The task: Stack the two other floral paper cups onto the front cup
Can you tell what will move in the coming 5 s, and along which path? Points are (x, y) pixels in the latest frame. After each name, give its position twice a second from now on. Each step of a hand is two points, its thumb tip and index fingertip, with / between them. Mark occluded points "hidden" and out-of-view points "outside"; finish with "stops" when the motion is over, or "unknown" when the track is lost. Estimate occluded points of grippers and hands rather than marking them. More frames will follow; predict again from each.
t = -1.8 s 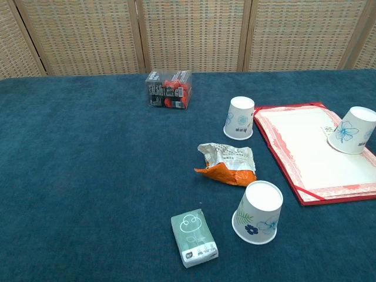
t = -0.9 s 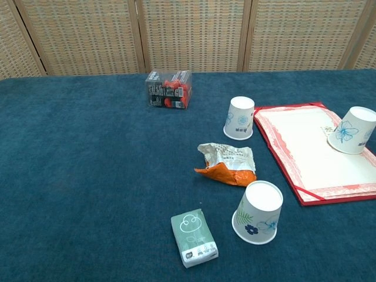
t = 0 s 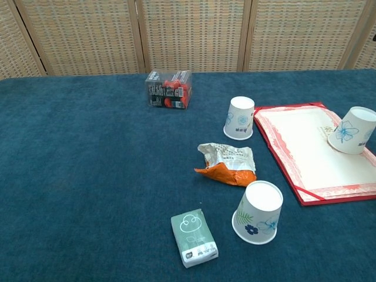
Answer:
white floral paper cup: (352, 130) (352, 130) (352, 130) (352, 130) (353, 131) (354, 130) (354, 115) (350, 91) (335, 119) (322, 141) (309, 166)
five-fingered robot hand: outside outside (375, 118)/(358, 84) (374, 125)/(353, 91) (371, 131)/(352, 100) (370, 132)/(357, 109) (372, 118)/(360, 92) (375, 97)/(361, 64) (371, 127)/(344, 88) (357, 150)/(325, 108) (343, 175)/(309, 134)

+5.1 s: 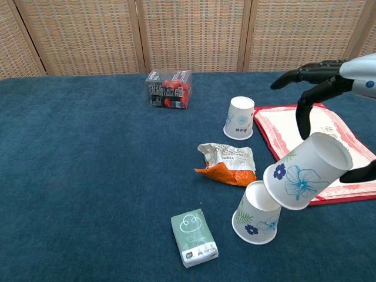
white floral paper cup: (307, 171) (296, 177) (278, 194) (273, 187) (271, 184) (271, 184) (271, 184) (271, 184) (271, 184) (271, 184) (268, 186)
five-fingered robot hand: (340, 180)/(305, 139) (327, 185)/(294, 146) (318, 192)/(267, 142) (322, 183)/(274, 134) (326, 161)/(283, 114) (336, 142)/(300, 98) (316, 143)/(281, 97) (310, 146)/(268, 77) (300, 148)/(255, 66) (286, 152)/(243, 69) (274, 162)/(229, 75)

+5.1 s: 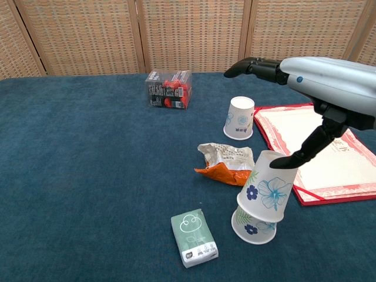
white floral paper cup: (267, 187) (258, 209) stops
white floral paper cup: (239, 119) (239, 119) (239, 119) (239, 119) (239, 119) (239, 119) (239, 119) (239, 119) (240, 119) (241, 120) (244, 113)
five-fingered robot hand: (270, 165)/(224, 75) (277, 152)/(234, 65) (308, 126)/(270, 39) (288, 104)/(254, 35) (266, 101)/(237, 48) (253, 107)/(228, 64) (257, 112)/(235, 76) (256, 117)/(235, 85) (253, 121)/(238, 94) (252, 123)/(240, 99) (256, 114)/(243, 90)

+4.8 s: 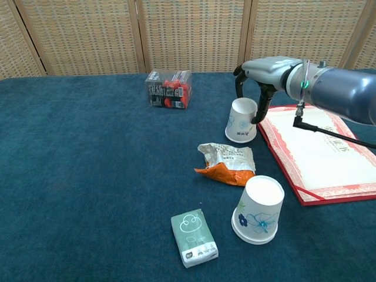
white floral paper cup: (242, 120) (248, 101) (263, 92) (274, 128) (273, 151) (274, 161) (278, 169) (282, 175) (283, 181) (280, 183) (269, 197)
five-fingered robot hand: (252, 122)/(240, 99) (261, 103)/(247, 75) (282, 95)/(262, 61) (299, 132)/(272, 96) (299, 156)/(268, 119) (301, 166)/(269, 129) (305, 173)/(272, 138) (308, 178)/(276, 144) (309, 184)/(277, 151) (307, 187)/(274, 153) (320, 165)/(274, 113)

